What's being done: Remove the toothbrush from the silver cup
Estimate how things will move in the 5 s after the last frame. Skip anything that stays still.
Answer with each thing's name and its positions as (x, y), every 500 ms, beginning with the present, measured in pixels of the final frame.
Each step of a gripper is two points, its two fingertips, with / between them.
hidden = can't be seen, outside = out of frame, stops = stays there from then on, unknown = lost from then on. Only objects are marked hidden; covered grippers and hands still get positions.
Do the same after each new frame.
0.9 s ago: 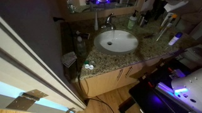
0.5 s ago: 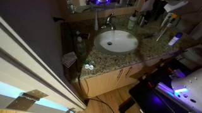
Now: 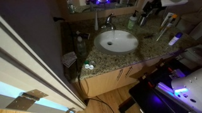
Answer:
gripper: (155, 14)/(144, 15) outside outside outside (166, 9)/(155, 9) (165, 10)/(155, 10) (158, 12)/(149, 12) (157, 13)/(147, 13) (152, 17)/(144, 17) (151, 18)/(145, 18) (150, 18)/(148, 18)

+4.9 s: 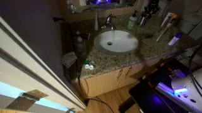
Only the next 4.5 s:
blue toothbrush: (146, 18) (147, 17) (153, 5) (159, 1) (162, 15) (148, 23) (144, 25) (147, 24) (148, 27) (148, 30)
gripper: (150, 18)/(148, 18) (150, 18)/(149, 18) (158, 4)/(157, 4) outside (173, 10)/(172, 9) (151, 26)/(150, 25) (145, 23)/(144, 22) (151, 24)/(148, 23) (163, 16)/(155, 14) outside

